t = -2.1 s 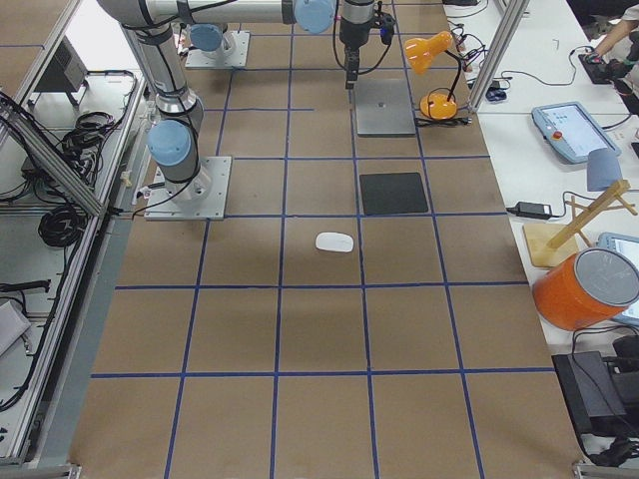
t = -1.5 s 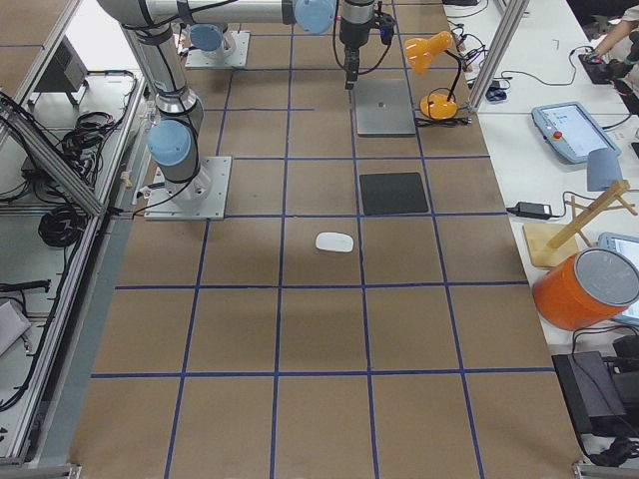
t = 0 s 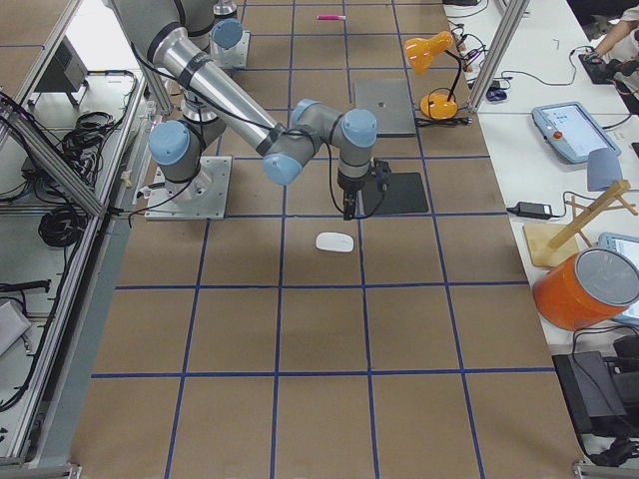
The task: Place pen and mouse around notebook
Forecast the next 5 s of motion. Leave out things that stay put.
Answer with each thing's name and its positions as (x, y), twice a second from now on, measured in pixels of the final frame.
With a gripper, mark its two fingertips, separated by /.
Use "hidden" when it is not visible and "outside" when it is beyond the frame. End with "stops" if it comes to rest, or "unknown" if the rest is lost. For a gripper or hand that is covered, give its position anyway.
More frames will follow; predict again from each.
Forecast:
white computer mouse: (334, 242) (334, 242) (334, 242) (334, 242) (334, 241) (334, 241) (350, 220) (373, 190) (381, 188) (390, 186) (390, 187)
pink pen: (330, 17) (330, 17) (330, 17) (330, 17) (330, 17) (330, 17) (337, 14) (346, 10) (346, 32) (347, 54) (341, 75)
robot's left gripper: outside outside/(333, 3) (334, 7)/(332, 16) (334, 13)/(332, 22) (332, 16)/(331, 23) (330, 20)/(329, 22) (334, 12)/(334, 14) (345, 13)/(346, 15) (351, 29)/(354, 31) (350, 53)/(353, 55) (341, 76)/(345, 78)
robot's right gripper: (348, 194)/(347, 218) (339, 224)/(337, 248) (335, 227)/(333, 251) (337, 233)/(335, 257) (337, 235)/(336, 256) (337, 236)/(336, 251) (344, 223)/(344, 238) (375, 184)/(377, 199) (393, 175)/(396, 189) (391, 180)/(394, 193) (391, 180)/(394, 196)

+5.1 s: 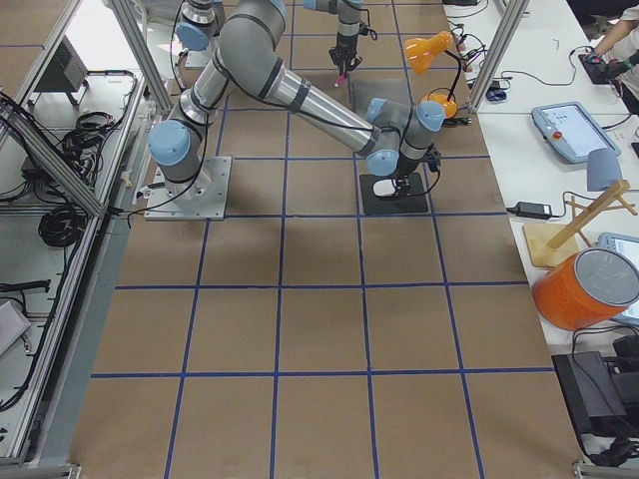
pink pen: (340, 78) hidden hidden (332, 108) stops
robot's left gripper: (340, 79)/(344, 81) (335, 98)/(339, 99) (331, 105)/(335, 106) (328, 104)/(335, 106) (331, 85)/(349, 94) (346, 49)/(357, 60) (350, 2)/(353, 16) outside outside outside outside
robot's right gripper: (391, 178)/(395, 196) (400, 159)/(405, 180) (385, 102)/(391, 121) (348, 79)/(351, 98) (345, 65)/(348, 86) (351, 61)/(354, 80) stops

